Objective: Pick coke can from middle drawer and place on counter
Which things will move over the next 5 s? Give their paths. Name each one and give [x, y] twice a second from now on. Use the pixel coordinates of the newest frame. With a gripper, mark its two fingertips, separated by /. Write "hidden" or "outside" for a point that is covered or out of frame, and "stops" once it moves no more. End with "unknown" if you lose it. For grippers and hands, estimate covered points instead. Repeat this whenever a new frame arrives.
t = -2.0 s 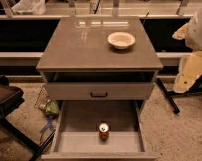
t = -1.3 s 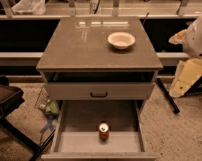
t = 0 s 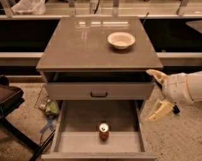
robot gripper: [147, 71]/[149, 119] [136, 81]/[137, 125] [126, 90]/[124, 132] [116, 100]/[116, 139] [111, 108]/[112, 144] [109, 109]/[108, 145] [104, 112]/[103, 144] [100, 114]/[100, 141] [97, 120]/[97, 136] [96, 122]/[97, 135] [96, 122]/[97, 133]

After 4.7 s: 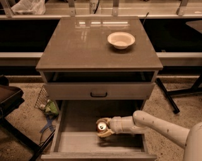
red coke can: [102, 130] [102, 129] [101, 120] [101, 108] [102, 93] [100, 77] [102, 63] [102, 51] [93, 44] [85, 37] [72, 36]
robot gripper: [97, 122]/[97, 135] [96, 121]/[96, 133] [94, 113]/[94, 125] [93, 99]/[93, 112] [93, 84]/[93, 96] [92, 66]/[91, 78] [94, 50]/[92, 62] [94, 37]/[91, 49] [86, 31]/[82, 41] [77, 24]/[73, 33] [65, 24]/[60, 32]

